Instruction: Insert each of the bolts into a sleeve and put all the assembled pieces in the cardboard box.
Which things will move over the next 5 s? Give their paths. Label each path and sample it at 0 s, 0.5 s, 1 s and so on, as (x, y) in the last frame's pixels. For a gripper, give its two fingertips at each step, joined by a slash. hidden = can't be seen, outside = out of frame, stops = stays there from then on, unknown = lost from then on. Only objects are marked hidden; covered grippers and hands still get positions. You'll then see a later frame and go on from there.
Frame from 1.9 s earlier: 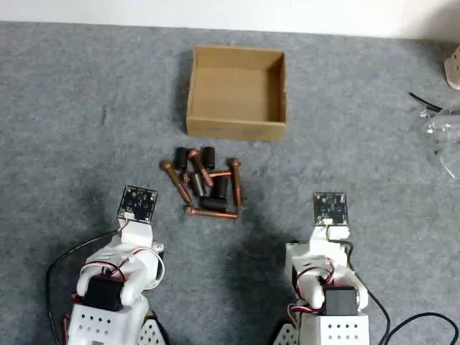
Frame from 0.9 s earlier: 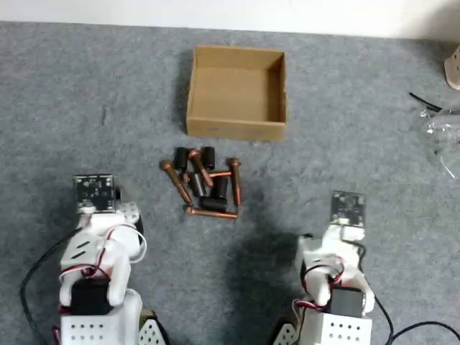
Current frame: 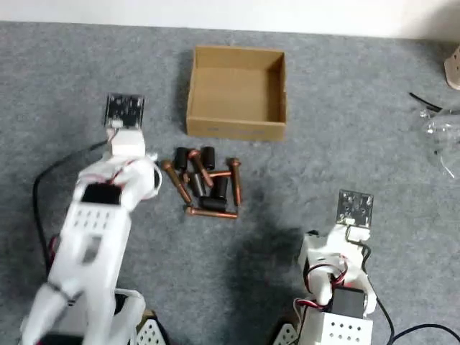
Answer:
left gripper: (138, 160)/(144, 161) (132, 171)/(137, 172) (123, 172)/(129, 172) (123, 172)/(129, 172) (123, 172)/(129, 172) (119, 172)/(124, 172) stops
right gripper: (310, 231)/(316, 231) (322, 233)/(328, 232) (283, 217)/(289, 215) (250, 185)/(257, 183) (218, 187)/(229, 182) (198, 200)/(214, 183) (203, 208)/(219, 191) (205, 210)/(220, 194) (206, 211)/(221, 195) (206, 210)/(221, 193) (208, 208)/(222, 191)

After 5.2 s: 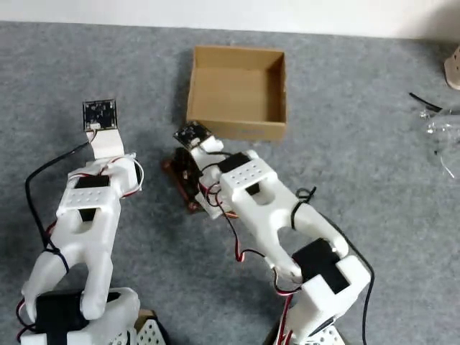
black sleeve: hidden hidden hidden hidden hidden hidden (254, 204) (262, 202) (274, 199) (286, 196) (290, 195)
copper bolt: (213, 211) (212, 212) (212, 214) (212, 214) (212, 214) (214, 220) (215, 226) stops
left gripper: (119, 172)/(124, 172) (119, 172)/(124, 172) (119, 172)/(124, 172) (119, 172)/(124, 172) (119, 172)/(124, 172) (119, 172)/(124, 172) (119, 172)/(124, 172) (137, 168)/(145, 170) (169, 163)/(181, 166) (200, 157)/(216, 162) (217, 158)/(233, 163)
right gripper: (209, 208)/(223, 190) (209, 209)/(222, 191) (209, 210)/(222, 192) (209, 211)/(220, 194) (210, 210)/(218, 197) (215, 209)/(223, 197) (235, 206)/(247, 197) (254, 203)/(268, 197) (266, 201)/(280, 195) (278, 200)/(292, 193) (283, 199)/(297, 193)

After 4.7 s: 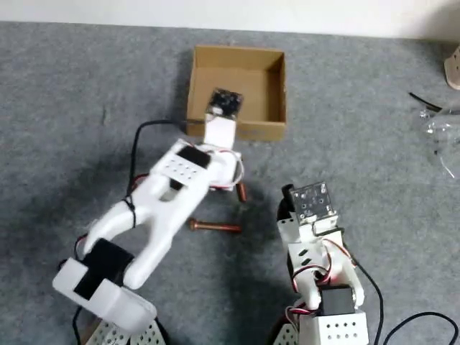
black sleeve: (290, 195) (290, 195) (290, 195) (290, 195) (290, 195) (290, 195) (290, 195) (290, 195) (266, 183) (243, 181) (238, 181)
copper bolt: (238, 178) (238, 178) (238, 178) (236, 177) (229, 171) (222, 166) (214, 160) (203, 155) (200, 150) (203, 151) (224, 164)
left gripper: (213, 155)/(230, 161) (219, 160)/(235, 165) (226, 164)/(241, 169) (229, 167)/(243, 171) (223, 163)/(235, 167) (216, 158)/(227, 163) (209, 154)/(219, 159) (198, 149)/(212, 155) (192, 147)/(209, 147) (193, 148)/(208, 145) (214, 161)/(229, 158)
right gripper: (283, 199)/(297, 193) (283, 199)/(297, 193) (283, 199)/(297, 193) (283, 199)/(297, 193) (283, 199)/(297, 193) (283, 199)/(297, 193) (283, 199)/(297, 193) (283, 199)/(297, 193) (258, 187)/(273, 180) (235, 185)/(250, 176) (230, 185)/(245, 176)

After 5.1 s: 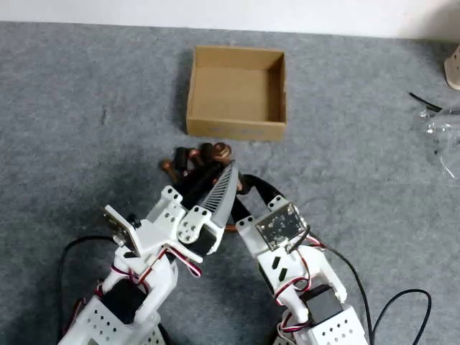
black sleeve: (238, 181) (237, 178) (236, 177) (234, 177) (229, 180) (226, 182) (226, 182) (228, 181) (230, 179) stops
copper bolt: (229, 167) (217, 157) (215, 155) (221, 159) (217, 156) (216, 155) (209, 152) (204, 149) (204, 149) (205, 149) (209, 151)
left gripper: (219, 165)/(234, 161) (207, 156)/(222, 151) (205, 155)/(220, 149) (210, 159)/(226, 154) (206, 155)/(221, 150) (204, 154)/(219, 149) (198, 150)/(213, 145) (194, 147)/(209, 143) (194, 148)/(209, 143) (195, 148)/(210, 143) (198, 150)/(213, 145)
right gripper: (230, 185)/(245, 176) (227, 183)/(243, 173) (226, 181)/(241, 170) (225, 182)/(240, 171) (220, 185)/(236, 174) (217, 187)/(234, 175) (217, 187)/(234, 175) (219, 186)/(235, 175) (221, 184)/(237, 173) stops

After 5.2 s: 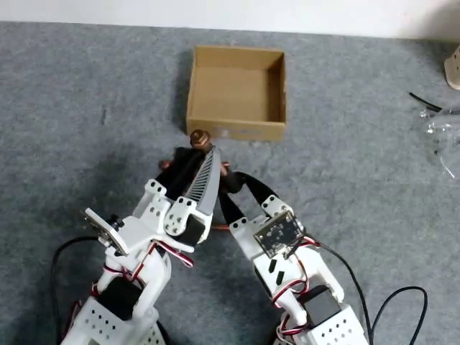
black sleeve: (231, 180) (231, 180) (231, 180) (232, 181) (241, 178) (244, 177) (252, 174) (258, 176) (259, 183) (258, 176) (254, 119)
copper bolt: (211, 152) (213, 156) (226, 173) (230, 174) (240, 175) (244, 175) (252, 172) (258, 173) (259, 180) (258, 173) (253, 117)
left gripper: (201, 152)/(216, 147) (203, 155)/(218, 150) (213, 173)/(231, 169) (210, 174)/(233, 171) (205, 170)/(242, 174) (194, 160)/(213, 160) (163, 149)/(169, 150) (148, 151)/(152, 152) (150, 155)/(154, 156) (150, 159)/(154, 160) (145, 160)/(148, 163)
right gripper: (221, 185)/(237, 173) (221, 185)/(237, 173) (223, 185)/(239, 174) (225, 185)/(240, 175) (232, 180)/(249, 171) (235, 178)/(253, 170) (242, 175)/(260, 167) (249, 178)/(266, 170) (251, 185)/(267, 177) (251, 178)/(266, 171) (247, 121)/(262, 115)

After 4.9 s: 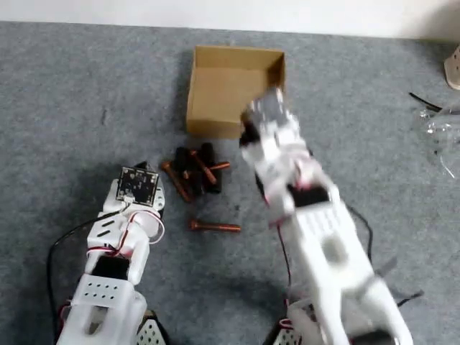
black sleeve: (251, 127) (266, 88) (260, 97) (257, 102) hidden hidden (265, 116) stops
copper bolt: (250, 124) (264, 86) (259, 95) (256, 101) hidden hidden (265, 117) stops
cardboard box: (236, 93) (236, 93) (236, 93) (239, 95) (244, 99) stops
left gripper: (145, 161)/(149, 163) (144, 158)/(147, 160) (144, 158)/(147, 160) (144, 158)/(147, 160) (144, 158)/(147, 160) (144, 158)/(147, 160) (139, 158)/(142, 160) (129, 159)/(134, 160) stops
right gripper: (244, 128)/(259, 121) (259, 92)/(274, 87) (255, 101)/(269, 96) (252, 109)/(270, 102) (252, 112)/(279, 105) (244, 102)/(271, 93) (213, 166)/(239, 153) (203, 193)/(226, 178) (203, 188)/(224, 174) (205, 186)/(226, 174) (207, 183)/(229, 173)

